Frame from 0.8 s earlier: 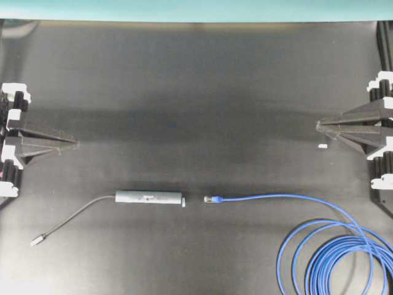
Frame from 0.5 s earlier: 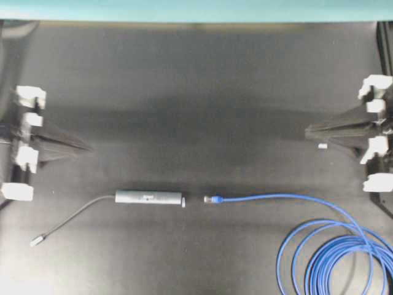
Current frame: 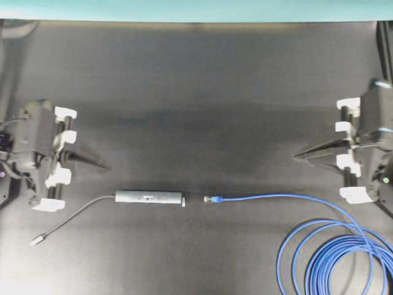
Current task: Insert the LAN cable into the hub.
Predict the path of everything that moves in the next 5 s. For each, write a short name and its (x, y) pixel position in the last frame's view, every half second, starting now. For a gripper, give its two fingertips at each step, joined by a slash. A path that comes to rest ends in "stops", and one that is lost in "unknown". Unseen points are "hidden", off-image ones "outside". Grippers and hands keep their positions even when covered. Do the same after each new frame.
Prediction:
silver USB hub: (149, 197) (149, 197) (149, 197) (149, 197) (148, 201) (149, 206) (150, 203) (151, 203) (153, 203) (155, 203) (160, 199)
left gripper: (111, 167)/(109, 170) (126, 173)/(125, 213) (142, 176)/(141, 211) (156, 183)/(155, 208) (163, 193)/(163, 210) (165, 199)/(165, 214) (165, 196)/(166, 212) (166, 197)/(166, 212) (167, 196)/(168, 212) (170, 195)/(170, 211) (175, 192)/(175, 208)
right gripper: (293, 155)/(294, 159) (273, 154)/(273, 188) (261, 157)/(259, 191) (254, 160)/(252, 193) (249, 169)/(248, 202) (232, 183)/(230, 214) (217, 186)/(215, 214) (216, 189)/(215, 212) (218, 193)/(217, 208) (217, 197)/(217, 205) (210, 197)/(209, 206)

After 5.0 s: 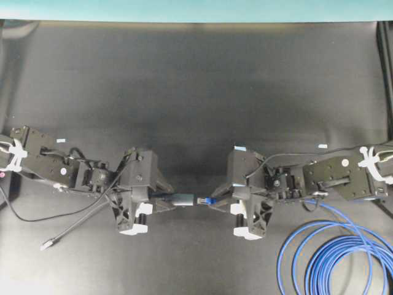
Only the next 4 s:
blue LAN cable plug: (206, 201) (206, 200) (205, 199) (202, 199) (200, 198) (200, 196) (199, 196) stops
left gripper: (176, 192)/(176, 208) (178, 191)/(178, 207) (180, 191)/(181, 206) (181, 191)/(181, 206) (181, 191)/(181, 204) (182, 189)/(182, 203) stops
right gripper: (209, 197)/(208, 206) (209, 196)/(207, 205) (208, 196)/(206, 205) (207, 195)/(205, 204) (205, 194)/(203, 203) (205, 193)/(203, 203) (203, 192)/(201, 202) stops

